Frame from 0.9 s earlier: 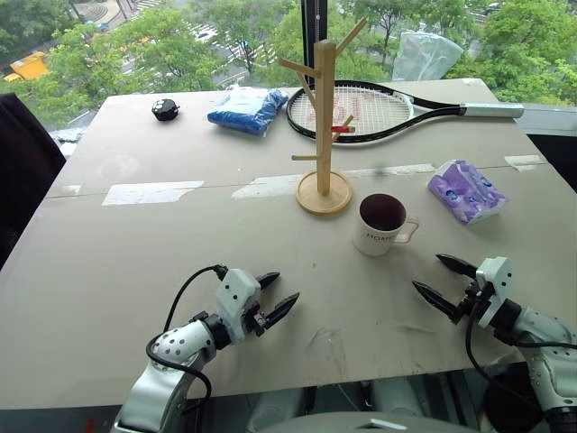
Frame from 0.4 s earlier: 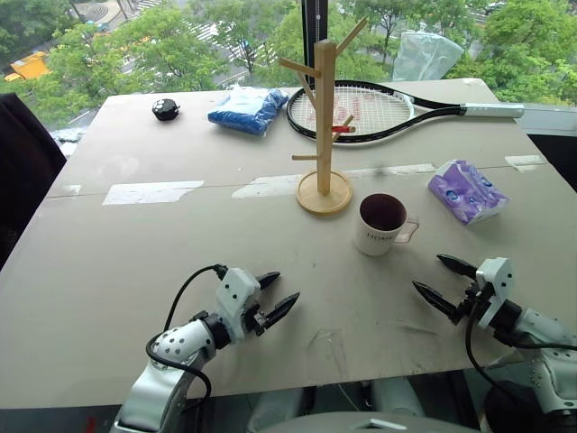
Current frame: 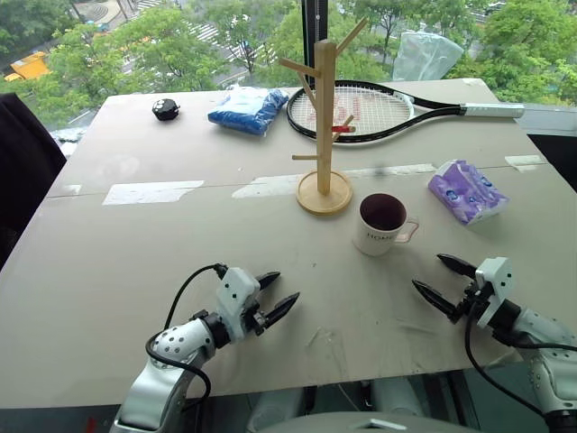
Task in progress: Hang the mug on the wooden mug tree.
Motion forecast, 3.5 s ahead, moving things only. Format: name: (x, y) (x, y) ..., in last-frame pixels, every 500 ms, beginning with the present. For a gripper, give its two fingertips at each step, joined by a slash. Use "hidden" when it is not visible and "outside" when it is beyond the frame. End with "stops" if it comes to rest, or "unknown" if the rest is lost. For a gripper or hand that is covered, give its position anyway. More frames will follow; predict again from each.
pale pink HOME mug: (382, 225) (382, 225) (382, 225) (389, 233) (362, 171) (344, 156) (345, 158) (339, 160)
left gripper: (280, 272)/(299, 292) (310, 245)/(326, 273) (313, 253)/(328, 281) (300, 244)/(317, 270) (281, 197)/(305, 216) (289, 200)/(311, 219) (289, 204)/(311, 223) (286, 245)/(307, 263)
right gripper: (437, 254)/(412, 280) (431, 225)/(398, 242) (417, 222)/(400, 232) (414, 217)/(408, 226) (393, 147)/(389, 154) (372, 130)/(368, 135) (367, 129)/(357, 137) (408, 189)/(391, 207)

